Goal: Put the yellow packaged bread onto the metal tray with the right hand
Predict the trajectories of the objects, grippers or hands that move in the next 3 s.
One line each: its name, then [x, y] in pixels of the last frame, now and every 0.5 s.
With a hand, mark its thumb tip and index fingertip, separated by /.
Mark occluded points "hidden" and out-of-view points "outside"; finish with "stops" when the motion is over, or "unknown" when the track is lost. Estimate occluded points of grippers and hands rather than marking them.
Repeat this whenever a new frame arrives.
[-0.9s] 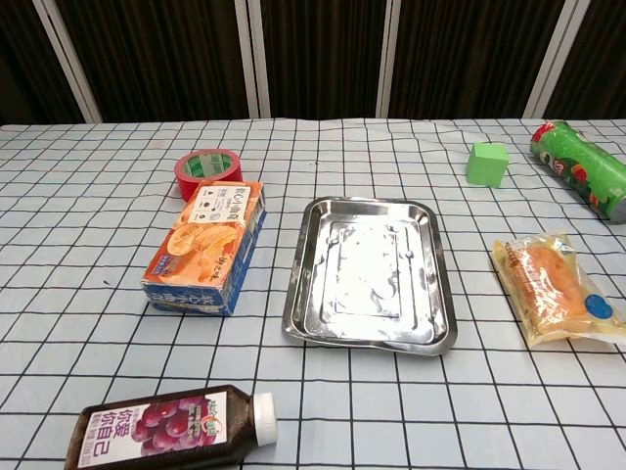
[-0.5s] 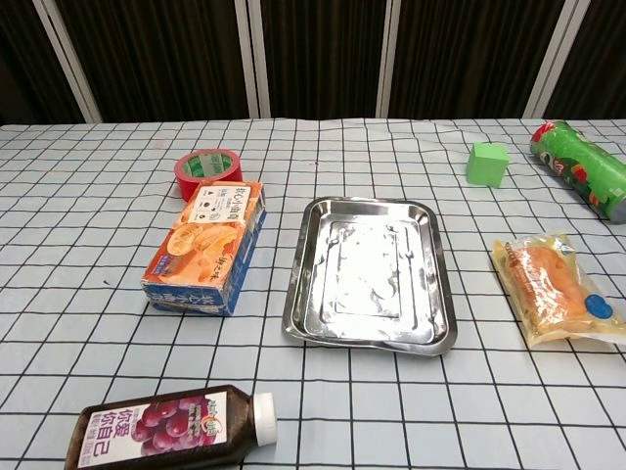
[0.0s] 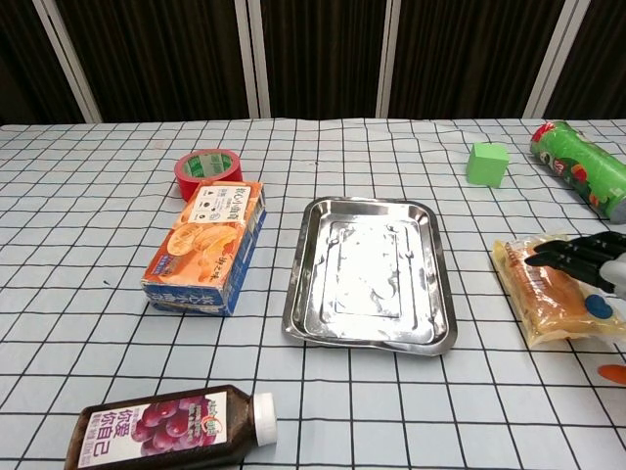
yellow packaged bread: [555, 290] [555, 290] [549, 290] [527, 280] [435, 252] [384, 249] [376, 250]
right robot hand: [600, 370]/[526, 261] [581, 346]/[515, 249] [564, 333]/[508, 258] [541, 313]/[488, 249] [441, 280]/[399, 222] [389, 275]/[342, 200] [451, 278]/[389, 183]

